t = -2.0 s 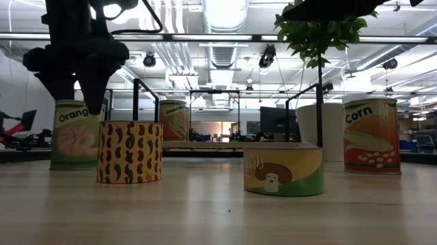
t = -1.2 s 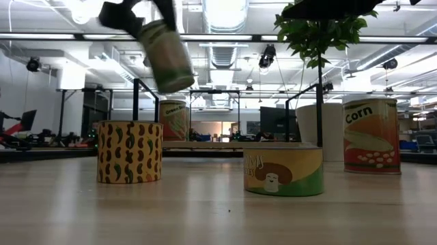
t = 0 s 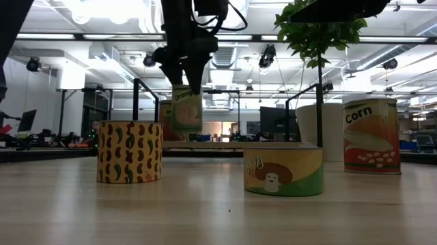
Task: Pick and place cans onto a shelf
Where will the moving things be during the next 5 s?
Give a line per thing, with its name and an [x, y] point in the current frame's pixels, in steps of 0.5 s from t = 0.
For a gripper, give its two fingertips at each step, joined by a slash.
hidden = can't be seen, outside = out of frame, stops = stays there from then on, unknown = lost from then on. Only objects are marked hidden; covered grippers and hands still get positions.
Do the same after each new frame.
green oranges can: [187, 109] [186, 114] [185, 118] [185, 118] [185, 118] [185, 118] [184, 118] [181, 118] [175, 118] [169, 118] [169, 118]
robot's left gripper: [182, 93]/[196, 93] [182, 96]/[196, 97] [182, 94]/[196, 96] [189, 85]/[201, 86] [201, 73]/[206, 73] [196, 89]/[197, 89] [193, 90]/[193, 90] [187, 99]/[187, 99] [179, 100]/[179, 100] [171, 100]/[171, 100] [172, 99]/[172, 99]

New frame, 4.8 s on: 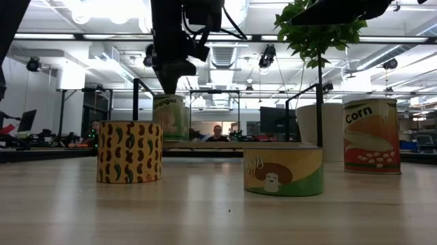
robot's left gripper: [171, 100]/[171, 100] [173, 95]/[173, 95] [196, 45]/[196, 45] outside outside outside stops
robot's right gripper: [291, 19]/[291, 19] [291, 19]/[291, 19] [291, 21]/[291, 21] [271, 41]/[271, 41] [231, 64]/[231, 64] [184, 76]/[184, 76] [171, 93]/[171, 93] [178, 102]/[178, 102] [178, 101]/[178, 101] [180, 82]/[180, 82] [199, 101]/[199, 101]

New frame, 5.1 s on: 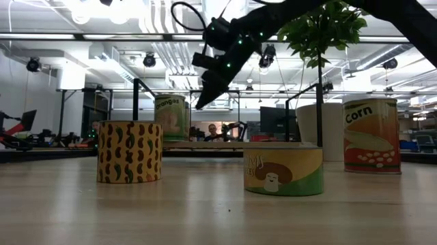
robot's right gripper: [198, 104]/[198, 104] [192, 101]/[192, 101] [192, 81]/[192, 81] [191, 51]/[191, 51] [224, 13]/[224, 13] [310, 58]/[310, 58] [360, 77]/[359, 77] [367, 81]/[356, 89] [377, 77]/[357, 91] [381, 99]/[359, 109] [379, 114]/[360, 118]

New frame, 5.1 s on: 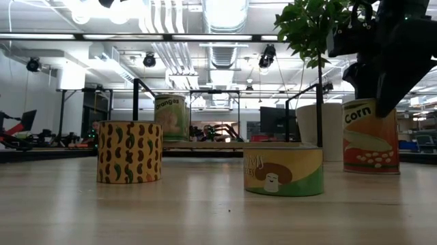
corn can: [370, 136] [343, 120] [268, 92] [229, 99] [223, 107] [221, 114] [220, 116] stops
robot's right gripper: [378, 115]/[360, 118] [347, 98]/[332, 105] [274, 75]/[263, 79] [236, 86]/[228, 87] [228, 96]/[221, 96] [227, 101]/[220, 100] [225, 102]/[219, 101] [225, 103]/[220, 101] [227, 83]/[222, 82] [246, 95]/[243, 96] [238, 99]/[238, 99]

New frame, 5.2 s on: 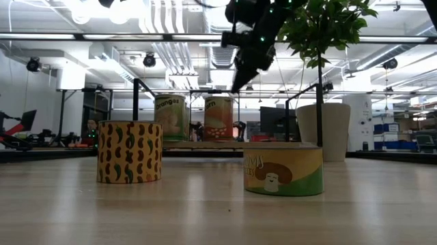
robot's left gripper: outside outside outside outside outside [154, 18]/[154, 18] outside outside outside outside outside
robot's right gripper: [233, 91]/[233, 91] [214, 84]/[214, 84] [222, 95]/[222, 95] [229, 60]/[229, 60] [255, 22]/[255, 22] [267, 11]/[267, 11] stops

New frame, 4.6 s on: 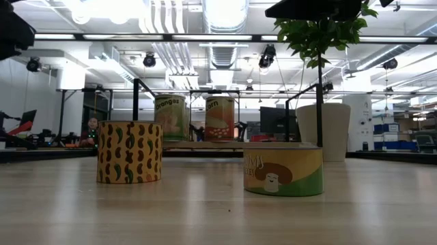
red and orange can: hidden hidden [106, 35] [181, 39] [216, 57] [220, 88] [219, 114] [219, 121] stops
robot's left gripper: outside outside [91, 28]/[112, 9] [184, 27]/[198, 14] [206, 45]/[218, 42] [210, 77]/[224, 78] [214, 102]/[225, 104] [214, 105]/[226, 108] [216, 92]/[227, 94] [220, 53]/[225, 60] [197, 46]/[204, 51]
robot's right gripper: [266, 11]/[266, 11] [266, 13]/[266, 13] [272, 15]/[272, 15] [286, 14]/[286, 14] [298, 13]/[298, 13] [298, 16]/[298, 16] [298, 16]/[298, 16] [298, 16]/[298, 16] [298, 17]/[298, 17] [288, 38]/[288, 38] [250, 59]/[250, 59]

